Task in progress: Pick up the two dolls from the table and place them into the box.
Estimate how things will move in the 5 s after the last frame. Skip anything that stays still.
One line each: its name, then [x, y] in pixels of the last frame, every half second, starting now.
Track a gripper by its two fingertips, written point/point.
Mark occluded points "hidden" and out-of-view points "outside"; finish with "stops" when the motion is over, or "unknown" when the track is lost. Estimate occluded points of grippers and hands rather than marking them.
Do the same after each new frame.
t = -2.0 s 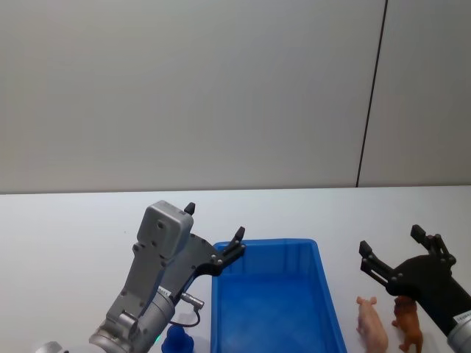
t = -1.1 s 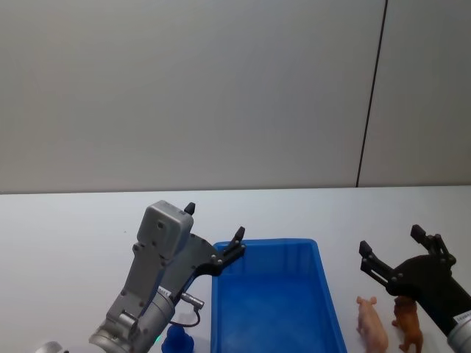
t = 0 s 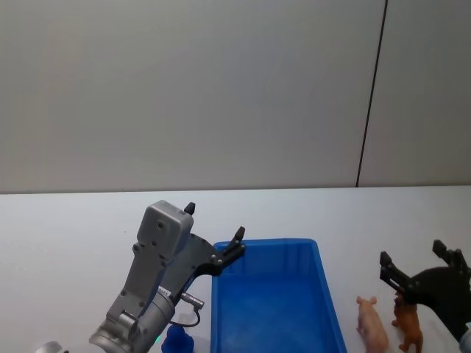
brown toy lion: [408, 321] [408, 321] [408, 321] [408, 320] [403, 305] [396, 282] [358, 252] [296, 300] [271, 308] [261, 311] [261, 311]
robot's right gripper: [383, 258]/[433, 246] [391, 285]/[441, 276] [392, 313]/[441, 305] [395, 325]/[426, 319] [395, 324]/[411, 321] [387, 291]/[404, 287] [349, 262]/[365, 256] [291, 270]/[310, 259] [273, 281]/[310, 261] [308, 279]/[352, 261] [347, 291]/[395, 276]

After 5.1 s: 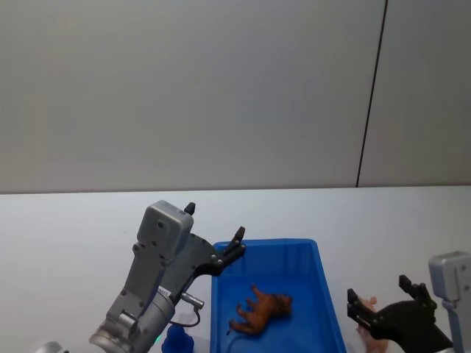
pink toy pig: [372, 327] [372, 327] [372, 327] [369, 316] [364, 283] [329, 256] [311, 279] [297, 314] [291, 328] stops
robot's left gripper: [191, 207]/[238, 230] [191, 207]/[238, 230] [191, 207]/[238, 230] [191, 207]/[238, 230] [191, 207]/[238, 230] [191, 207]/[238, 230] [191, 207]/[238, 230] [191, 207]/[238, 230] [191, 207]/[238, 230] [182, 213]/[229, 235] [156, 233]/[204, 253]
robot's right gripper: [350, 294]/[398, 280] [355, 318]/[402, 305] [353, 334]/[387, 323] [359, 329]/[377, 323] [361, 289]/[379, 283] [324, 263]/[342, 256] [283, 271]/[316, 255] [298, 270]/[343, 254] [335, 270]/[382, 259] [349, 271]/[397, 262] [353, 271]/[401, 263]

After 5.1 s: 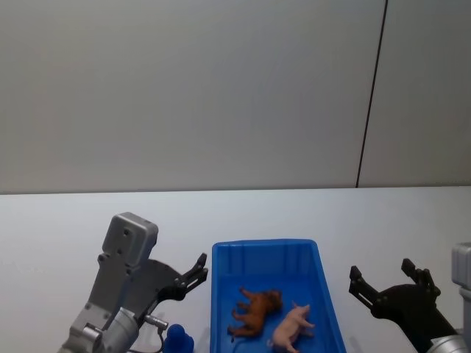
blue round toy figure: [177, 343] [177, 343] [177, 343] [177, 343] [177, 343] [178, 338] [184, 320] [198, 285] [222, 260] [262, 253] [269, 253]
robot's left gripper: [153, 238]/[200, 258] [145, 264]/[190, 283] [144, 287]/[188, 306] [148, 300]/[191, 320] [158, 313]/[191, 329] [169, 322]/[183, 329] [174, 304]/[184, 309] [182, 262]/[189, 266] [216, 239]/[221, 242] [259, 235]/[263, 238] [275, 234]/[279, 237]

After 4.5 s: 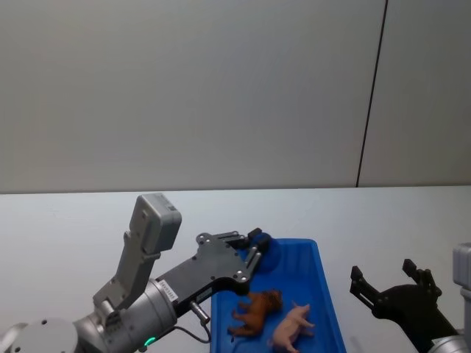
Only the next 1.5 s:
blue round toy figure: [262, 253] [269, 253] [277, 253] [284, 252]
robot's left gripper: [259, 235]/[263, 238] [275, 234]/[279, 237] [280, 234]/[283, 237] [281, 234]/[285, 237]

